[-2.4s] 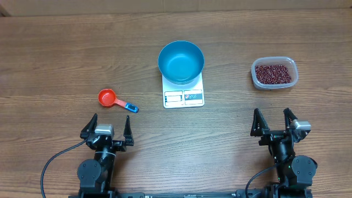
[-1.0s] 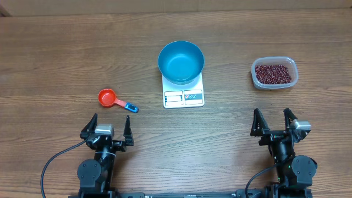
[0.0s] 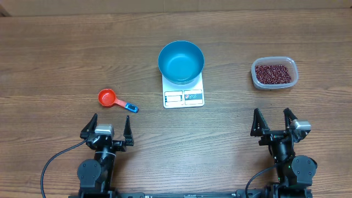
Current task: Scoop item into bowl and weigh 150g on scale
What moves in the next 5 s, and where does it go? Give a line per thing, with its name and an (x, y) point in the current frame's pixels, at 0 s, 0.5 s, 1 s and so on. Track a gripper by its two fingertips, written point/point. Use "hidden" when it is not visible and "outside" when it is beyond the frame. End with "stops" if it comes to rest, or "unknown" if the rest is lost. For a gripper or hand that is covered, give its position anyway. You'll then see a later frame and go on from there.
robot's left gripper: (98, 115)/(128, 117) (98, 115)/(128, 117) (98, 115)/(128, 117) (101, 113)/(131, 117) (105, 112)/(135, 118) (106, 112)/(135, 119) (107, 113)/(136, 119) (108, 113)/(136, 120) (106, 116)/(135, 121) (92, 117)/(124, 119) (92, 117)/(123, 118)

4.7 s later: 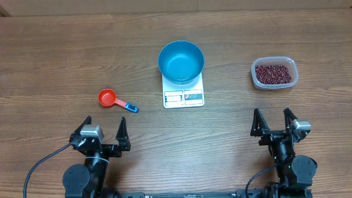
robot's left gripper: (92, 117)/(123, 118) (92, 117)/(124, 118) (92, 117)/(124, 118) (92, 117)/(123, 118) (91, 117)/(122, 117) (81, 117)/(114, 115) (107, 108)/(137, 116) (119, 109)/(146, 117) (95, 113)/(117, 99) (92, 113)/(115, 98) (88, 130)/(104, 107)

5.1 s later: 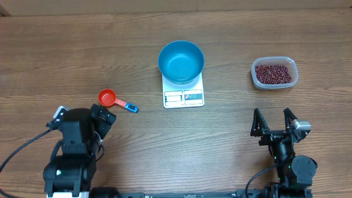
red scoop with blue handle tip: (115, 101) (115, 101) (115, 101) (115, 101) (115, 101) (115, 101) (116, 101) (116, 101) (118, 102) (126, 108) (128, 108)
robot's left gripper: (88, 132)/(104, 108) (92, 130)/(107, 106) (95, 127)/(107, 102) (94, 126)/(107, 101) (91, 123)/(102, 101) (94, 122)/(102, 100) (102, 110)/(107, 93) (107, 103)/(107, 103) (106, 102)/(106, 102) (117, 112)/(117, 112) (120, 113)/(120, 113)

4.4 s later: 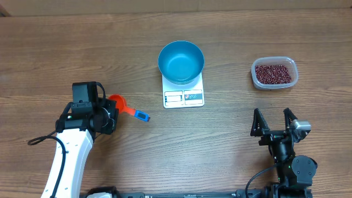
red scoop with blue handle tip: (125, 108) (128, 108) (130, 108) (130, 108) (130, 108) (130, 107) (132, 106) (135, 107) (142, 108) (147, 110) (147, 111)
robot's left gripper: (115, 112)/(115, 112) (120, 113)/(120, 113) (121, 111)/(121, 111) (121, 111)/(121, 111) (121, 111)/(121, 111) (121, 111)/(121, 111) (122, 109)/(122, 109) (126, 109)/(126, 109) (135, 110)/(135, 110) (139, 111)/(139, 111) (139, 113)/(139, 113)
robot's right gripper: (257, 110)/(285, 110) (257, 110)/(285, 109) (250, 113)/(271, 110) (241, 119)/(244, 121) (235, 125)/(244, 120) (237, 126)/(246, 122) (233, 124)/(239, 120) (229, 132)/(235, 123) (229, 125)/(236, 121) (206, 130)/(216, 127) (169, 127)/(180, 121)

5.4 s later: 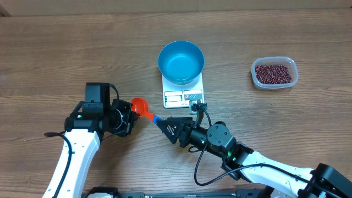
red scoop with blue handle tip: (147, 113) (150, 113) (150, 113) (150, 114) (155, 116) (161, 118) stops
robot's left gripper: (138, 115)/(138, 115) (140, 115)/(140, 115) (140, 115)/(140, 115) (140, 116)/(140, 116) (140, 116)/(140, 116) (150, 120)/(150, 120) (152, 122)/(152, 121) stops

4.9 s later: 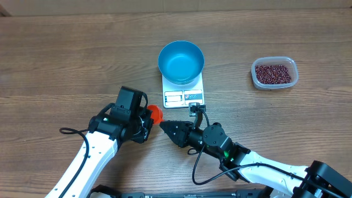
robot's left gripper: (151, 123)/(151, 123) (151, 123)/(151, 123) (150, 125)/(151, 124) (148, 128)/(150, 122) (149, 125)/(149, 125) (148, 125)/(148, 125) (148, 125)/(148, 125) (147, 125)/(147, 125) (147, 126)/(148, 124) (144, 133)/(150, 118) (141, 138)/(153, 113)
robot's right gripper: (163, 124)/(166, 123) (164, 124)/(166, 124) (165, 125)/(165, 125) (164, 128)/(164, 128) (164, 126)/(164, 126) (161, 127)/(165, 125) (161, 126)/(167, 124) (163, 125)/(165, 125) (164, 125)/(164, 125) (165, 127)/(165, 127) (172, 123)/(172, 123)

